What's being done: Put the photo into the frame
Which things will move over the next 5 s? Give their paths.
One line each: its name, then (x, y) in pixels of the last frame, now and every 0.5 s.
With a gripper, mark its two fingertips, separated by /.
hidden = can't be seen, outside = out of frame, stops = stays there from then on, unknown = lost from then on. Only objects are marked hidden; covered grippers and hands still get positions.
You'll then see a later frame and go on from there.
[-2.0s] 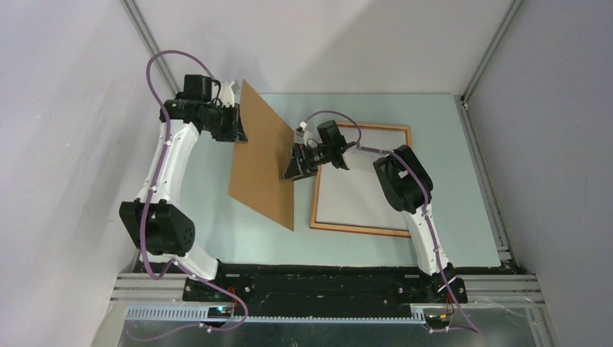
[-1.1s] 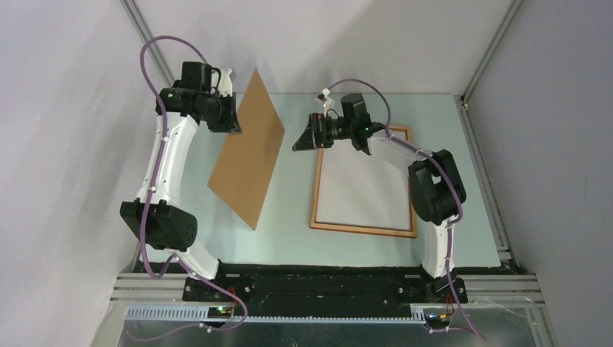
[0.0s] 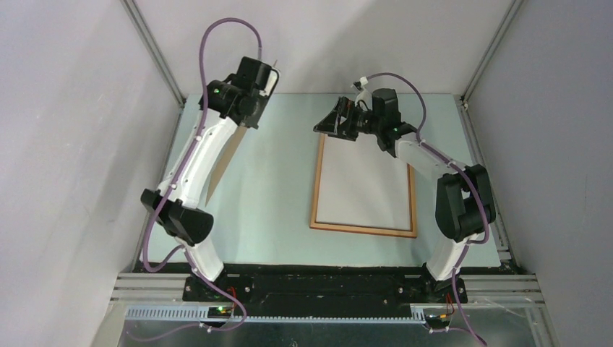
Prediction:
brown backing board: (238, 137) hidden (270, 157) (290, 158) (294, 159) (298, 161) (302, 162) (301, 163) (300, 164) (306, 156) (317, 150)
robot's left gripper: (245, 119)/(245, 119) (269, 136)/(269, 136) (285, 143)/(285, 143) (304, 150)/(304, 150) (311, 153)/(311, 153) (315, 157)/(320, 161) (316, 156)/(325, 165) (316, 153)/(331, 168) (311, 144)/(330, 162) (274, 131)/(296, 143) (240, 118)/(266, 126)
robot's right gripper: (315, 129)/(328, 133) (318, 126)/(331, 134) (318, 117)/(329, 130) (318, 118)/(328, 132) (318, 123)/(325, 132) (321, 129)/(325, 134) (325, 131)/(327, 133) (329, 131)/(329, 131) (331, 134)/(331, 134) (333, 127)/(333, 127) (351, 118)/(351, 118)

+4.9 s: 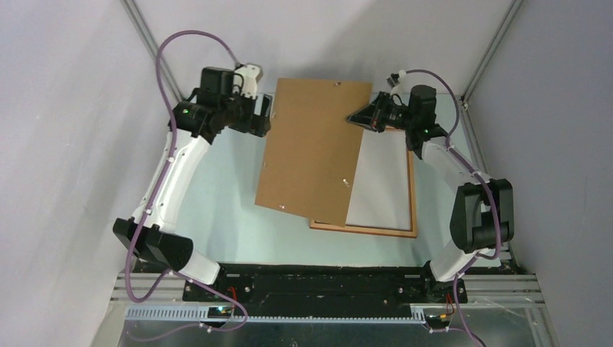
brown backing board: (312, 149) (341, 155) (356, 161) (366, 166) (373, 169) (373, 166) (373, 163) (369, 163) (362, 164) (354, 166) (349, 160)
robot's left gripper: (245, 118)/(270, 127) (242, 122)/(267, 129) (246, 127)/(270, 134) (268, 134)/(289, 142) (309, 141)/(324, 149) (328, 149)/(335, 154) (330, 158)/(332, 159) (328, 157)/(329, 157) (328, 151)/(328, 151) (321, 143)/(322, 143) (314, 140)/(314, 140)
robot's right gripper: (347, 119)/(347, 119) (373, 124)/(373, 125) (407, 139)/(407, 139) (413, 146)/(413, 146) (413, 139)/(413, 139) (411, 134)/(411, 134) (413, 130)/(414, 130) (408, 137)/(409, 138) (403, 142)/(404, 145) (399, 146)/(399, 151) (392, 149)/(393, 155)

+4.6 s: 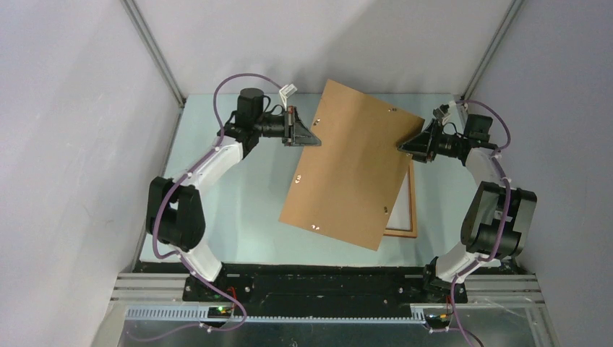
brown backing board: (352, 167) (349, 159) (345, 151) (348, 150) (353, 151) (359, 151) (367, 162) (374, 172) (378, 177) (372, 174) (371, 166)
robot's left gripper: (320, 142)/(321, 142) (311, 138)/(311, 138) (309, 128)/(309, 128) (310, 126)/(310, 126) (311, 129)/(311, 129) (311, 137)/(314, 132) (301, 140)/(312, 132) (284, 134)/(302, 135) stops
robot's right gripper: (398, 147)/(398, 152) (391, 149)/(392, 156) (379, 149)/(379, 156) (377, 146)/(376, 150) (378, 148)/(378, 148) (388, 147)/(388, 147) (398, 152)/(398, 152) (403, 168)/(403, 168) (406, 170)/(406, 170) (398, 165)/(398, 165) (397, 158)/(397, 158)

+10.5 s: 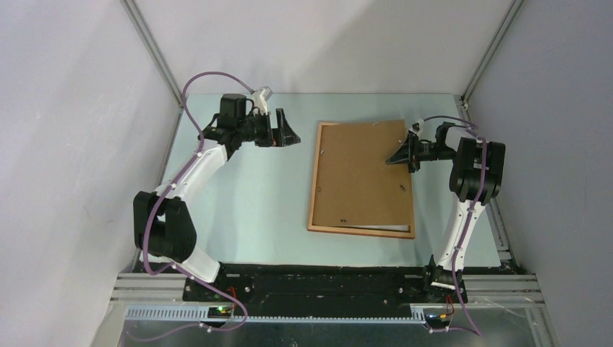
robot's left gripper: (281, 140)/(299, 140) (281, 140)/(300, 140) (297, 153)/(318, 155) (343, 158)/(363, 167) (357, 177)/(375, 184) (357, 177)/(375, 185) (355, 178)/(374, 185) (354, 177)/(372, 184) (352, 178)/(371, 184) (350, 178)/(369, 185) (345, 171)/(364, 179)
robot's right gripper: (386, 163)/(388, 168) (382, 165)/(389, 174) (380, 167)/(393, 175) (381, 170)/(394, 177) (380, 169)/(393, 176) (381, 170)/(395, 177) (385, 170)/(399, 177) (387, 170)/(402, 176) (390, 170)/(406, 175) (399, 163)/(416, 166) (400, 169)/(416, 171)

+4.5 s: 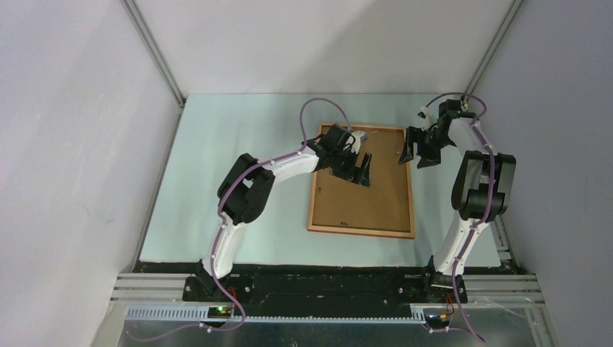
brown backing board: (362, 179) (362, 179) (362, 179) (361, 179) (356, 180) (342, 184) (338, 185) (335, 188) stops
wooden picture frame: (362, 179) (362, 179) (362, 179) (361, 179) (356, 180) (342, 184) (338, 185) (335, 188) stops
robot's left gripper: (350, 178)/(369, 185) (344, 168)/(364, 177) (313, 159)/(334, 168) (288, 165)/(309, 170) (271, 170)/(293, 176) (267, 170)/(289, 175) (273, 178)/(294, 181) (280, 181)/(292, 183) (286, 183)/(290, 183) stops
robot's right gripper: (400, 163)/(416, 167) (400, 168)/(417, 171) (402, 164)/(415, 165) (405, 168)/(408, 168) (400, 168)/(403, 168) (384, 169)/(386, 169) (380, 171)/(382, 171) (378, 173)/(380, 174) (379, 174)/(381, 175) (380, 174)/(391, 177) (374, 169)/(386, 170)

